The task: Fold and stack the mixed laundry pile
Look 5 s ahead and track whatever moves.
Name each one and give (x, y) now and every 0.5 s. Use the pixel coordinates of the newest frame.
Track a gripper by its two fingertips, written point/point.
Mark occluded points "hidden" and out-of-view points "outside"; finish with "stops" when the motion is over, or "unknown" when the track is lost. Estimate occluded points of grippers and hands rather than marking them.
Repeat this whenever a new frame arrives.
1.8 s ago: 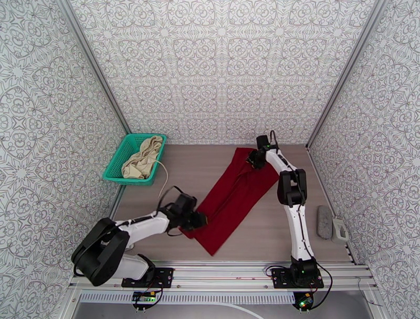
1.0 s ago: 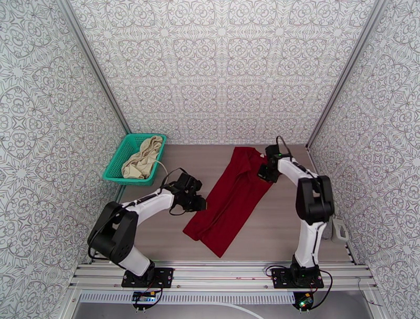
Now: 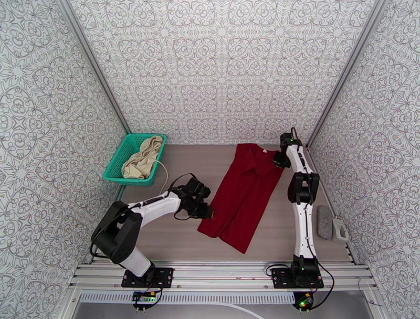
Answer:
dark red shirt: (243, 195) (243, 195) (243, 195) (242, 200) (240, 210) (240, 210) (241, 210) (236, 209) (228, 205) stops
left gripper: (213, 216)/(213, 213) (214, 215)/(214, 212) (209, 219)/(209, 215) (207, 229)/(207, 225) (209, 245)/(209, 242) (219, 198)/(219, 194) (232, 171)/(233, 168) (222, 170)/(222, 167) (210, 167)/(210, 164) (207, 167)/(207, 164) (204, 201)/(204, 197)
right gripper: (274, 161)/(276, 165) (267, 181)/(269, 183) (265, 183)/(267, 186) (264, 178)/(266, 181) (263, 179)/(265, 182) (262, 190)/(264, 193) (265, 182)/(267, 185) (262, 179)/(264, 181) (252, 179)/(253, 181) (248, 200)/(250, 203) (252, 229)/(260, 233)

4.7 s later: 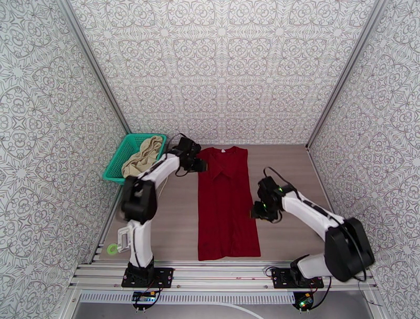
dark red shirt: (226, 203) (226, 203) (226, 203) (226, 203) (226, 203) (227, 203) (227, 203) (226, 189) (225, 181) stops
left gripper: (207, 168)/(207, 165) (202, 223)/(202, 219) (194, 255)/(206, 247) (192, 261)/(208, 252) (196, 258)/(207, 251) (200, 252)/(205, 247) (203, 247)/(204, 244) (204, 209)/(204, 206) (206, 184)/(206, 181) (205, 178)/(207, 173) (202, 180)/(206, 173)
right gripper: (250, 213)/(251, 217) (254, 240)/(265, 244) (254, 250)/(270, 255) (254, 251)/(269, 256) (256, 250)/(267, 254) (257, 248)/(264, 251) (259, 245)/(262, 248) (253, 204)/(254, 207) (247, 178)/(249, 181) (245, 171)/(250, 175) (245, 169)/(253, 175)

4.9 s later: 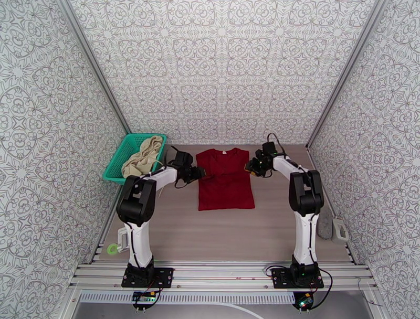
left gripper: (201, 180)/(206, 173) (206, 179)/(206, 176) (213, 181)/(213, 178) (207, 177)/(207, 173) (199, 196)/(199, 191) (201, 200)/(202, 196) (204, 205)/(204, 202) (205, 208)/(206, 205) (203, 203)/(204, 200) (202, 198)/(202, 195) (202, 185)/(202, 182)
right gripper: (245, 169)/(254, 175) (247, 171)/(248, 175) (243, 181)/(246, 185) (246, 190)/(256, 197) (252, 204)/(264, 212) (251, 203)/(261, 210) (251, 203)/(257, 208) (251, 201)/(254, 205) (254, 198)/(257, 201) (257, 194)/(259, 197) (254, 180)/(256, 184)

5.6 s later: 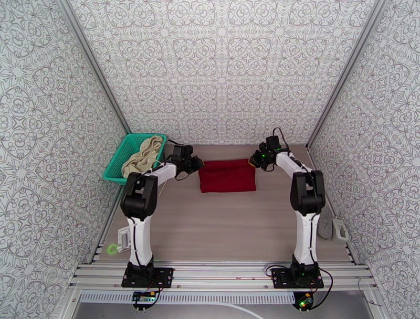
dark red shirt: (227, 176) (228, 175) (228, 175) (228, 175) (228, 175) (229, 174) (229, 175) (229, 175) (252, 169) (288, 166) (299, 168)
left gripper: (203, 166)/(203, 163) (195, 164)/(200, 157) (221, 176)/(226, 170) (252, 189)/(254, 186) (253, 191)/(256, 187) (254, 181)/(256, 177) (252, 183)/(254, 180) (250, 188)/(252, 184) (235, 194)/(233, 188) (224, 199)/(221, 192) (217, 198)/(215, 192)
right gripper: (249, 161)/(252, 165) (253, 157)/(260, 162) (264, 169)/(274, 178) (273, 182)/(283, 194) (271, 184)/(280, 197) (262, 180)/(269, 194) (256, 173)/(258, 185) (252, 168)/(254, 173) (269, 158)/(271, 161) (295, 154)/(296, 156) (301, 149)/(304, 152)

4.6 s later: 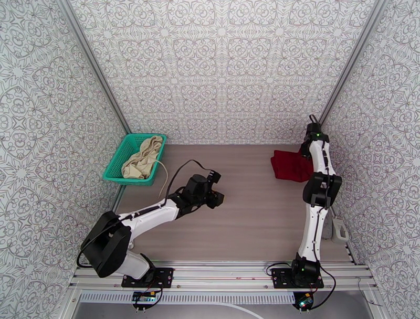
beige drawstring shorts: (142, 159) (142, 159) (142, 159) (142, 159) (143, 158) (168, 156) (193, 163) (208, 180) (222, 198) (230, 204) (234, 204)
left gripper: (222, 200)/(219, 193) (215, 197)/(214, 191) (179, 181)/(179, 175) (144, 166)/(146, 160) (146, 156)/(146, 153) (168, 143)/(167, 140) (187, 148)/(185, 145) (192, 181)/(191, 178) (197, 215)/(197, 211) (200, 225)/(200, 221) (201, 223)/(201, 219)
right gripper: (302, 153)/(304, 156) (301, 147)/(304, 150) (274, 157)/(276, 160) (249, 167)/(249, 170) (249, 168)/(250, 171) (254, 167)/(254, 171) (257, 173)/(257, 177) (255, 188)/(256, 192) (254, 204)/(254, 208) (257, 212)/(262, 218) (263, 218)/(275, 228)

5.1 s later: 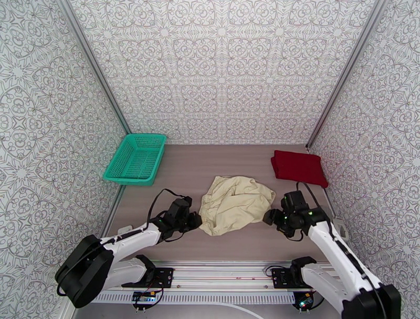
beige drawstring shorts: (234, 204) (234, 203) (231, 196) (225, 191) (226, 151) (230, 135) (224, 179) (222, 185) (222, 189) (227, 197) (230, 200)
left gripper: (201, 223)/(201, 219) (201, 217)/(201, 214) (195, 195)/(194, 192) (188, 162)/(187, 158) (187, 119)/(187, 115) (187, 136)/(187, 132) (196, 201)/(195, 198) (209, 203)/(209, 199) (212, 215)/(211, 211) (209, 216)/(208, 213) (203, 202)/(203, 198)
right gripper: (264, 219)/(277, 229) (265, 210)/(273, 218) (278, 187)/(280, 192) (290, 163)/(289, 167) (287, 126)/(286, 129) (281, 132)/(280, 135) (275, 192)/(276, 196) (263, 193)/(264, 197) (264, 205)/(266, 208) (269, 208)/(271, 211) (268, 194)/(270, 198)

